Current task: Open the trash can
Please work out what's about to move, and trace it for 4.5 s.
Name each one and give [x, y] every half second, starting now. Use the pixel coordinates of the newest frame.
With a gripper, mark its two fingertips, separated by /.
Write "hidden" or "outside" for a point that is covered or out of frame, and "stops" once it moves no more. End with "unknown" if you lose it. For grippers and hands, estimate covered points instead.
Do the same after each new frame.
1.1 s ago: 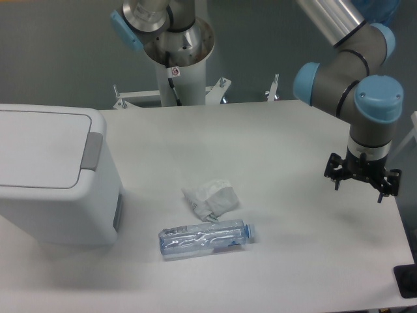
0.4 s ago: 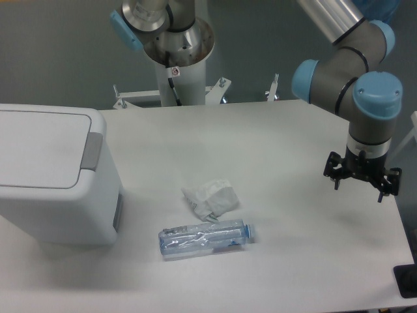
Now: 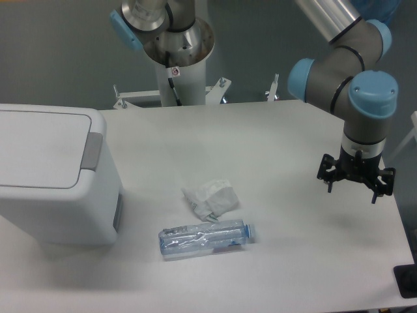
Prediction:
gripper: [373, 199]/[333, 188] [351, 209]/[308, 207] [298, 204]/[253, 204] [222, 183]/[172, 176] [164, 159]/[115, 147] [147, 164]/[100, 151] [147, 170]/[101, 157] [147, 170]/[101, 158] [200, 186]/[152, 180] [288, 207]/[245, 206]

